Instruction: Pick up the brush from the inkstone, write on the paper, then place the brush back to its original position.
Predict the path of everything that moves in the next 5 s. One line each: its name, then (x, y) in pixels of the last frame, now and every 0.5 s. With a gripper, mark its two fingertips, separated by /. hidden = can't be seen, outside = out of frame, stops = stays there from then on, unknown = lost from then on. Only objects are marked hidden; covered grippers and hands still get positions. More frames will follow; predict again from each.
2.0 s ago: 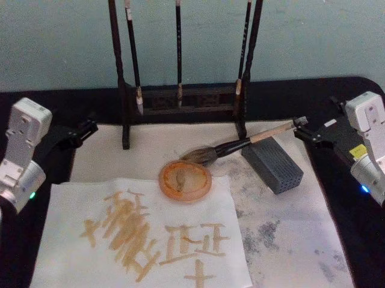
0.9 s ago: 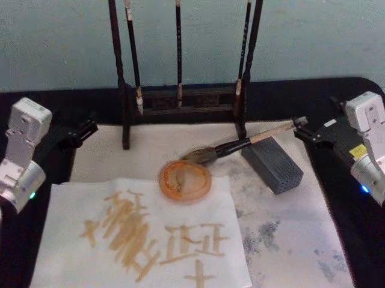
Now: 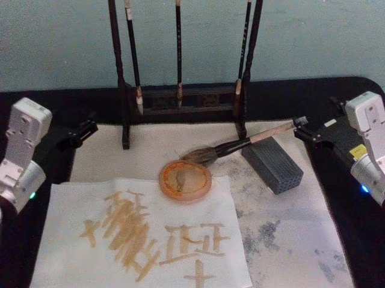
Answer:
robot's right gripper: (296, 122)/(331, 103) (300, 117)/(336, 97) (304, 114)/(341, 93) (298, 128)/(333, 109) (294, 139)/(324, 125) (299, 142)/(320, 140) (307, 135)/(322, 142) (309, 123)/(320, 134) (304, 122)/(314, 135) (298, 122)/(307, 136) (294, 120)/(302, 134)

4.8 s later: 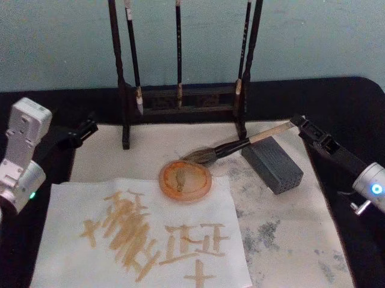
large calligraphy brush: (238, 143) (238, 143) (238, 143) (238, 143) (238, 143) (238, 143) (238, 143) (239, 143) (240, 143) (244, 138) (247, 132)
robot's right gripper: (295, 121)/(304, 135) (292, 119)/(300, 133) (292, 117)/(300, 131) (291, 118)/(299, 131) (290, 115)/(298, 128) (290, 115)/(298, 128) (291, 118)/(296, 125) (294, 121)/(295, 124) (294, 121)/(295, 124) (302, 115)/(303, 118) (309, 106)/(310, 108)

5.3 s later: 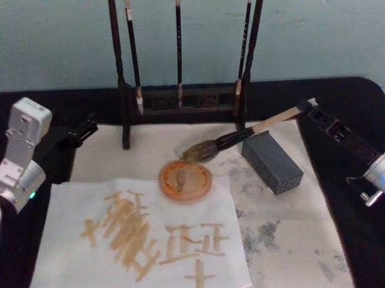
large calligraphy brush: (244, 133) (229, 154) (202, 177) (182, 196) (193, 196) (204, 195) (199, 190) (194, 184) (183, 199) (197, 202) (221, 192)
robot's right gripper: (303, 106)/(304, 108) (280, 119)/(282, 118) (250, 136)/(253, 134) (222, 159)/(225, 155) (221, 165)/(224, 162) (250, 160)/(253, 157) (273, 148)/(276, 146) (252, 140)/(254, 137) (224, 161)/(227, 159) (240, 166)/(243, 163) (270, 158)/(273, 156)

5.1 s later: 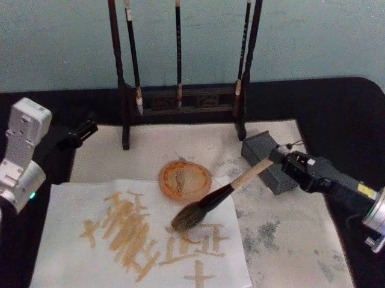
large calligraphy brush: (226, 190) (214, 175) (209, 189) (204, 203) (220, 188) (222, 163) (224, 148) (227, 143) (228, 143) (231, 145) (234, 148)
robot's right gripper: (275, 155)/(278, 152) (266, 139)/(268, 136) (232, 164)/(235, 161) (248, 166)/(251, 163) (273, 154)/(276, 152) (278, 128)/(280, 126) (282, 113)/(284, 113) (283, 113)/(285, 113) (284, 113)/(287, 114) (285, 115)/(288, 116) (286, 120)/(289, 121)

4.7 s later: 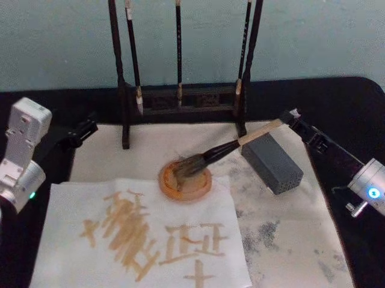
large calligraphy brush: (232, 146) (235, 150) (234, 153) (233, 155) (232, 155) (232, 155) (237, 157) (240, 160) stops
robot's right gripper: (286, 117)/(288, 118) (287, 123)/(289, 124) (287, 126)/(289, 128) (285, 132)/(287, 133) (285, 133)/(287, 135) (282, 131)/(288, 135) (284, 128)/(296, 136) (292, 129)/(305, 137) (301, 131)/(315, 139) (314, 127)/(330, 134) (320, 121)/(343, 121)

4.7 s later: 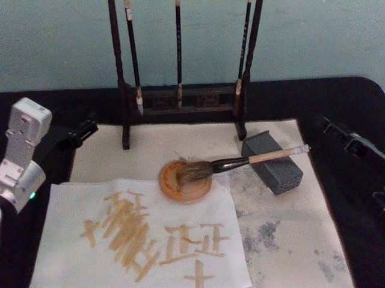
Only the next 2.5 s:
robot's right gripper: (320, 123)/(338, 129) (310, 123)/(337, 118) (281, 142)/(313, 119) (259, 163)/(291, 133) stops

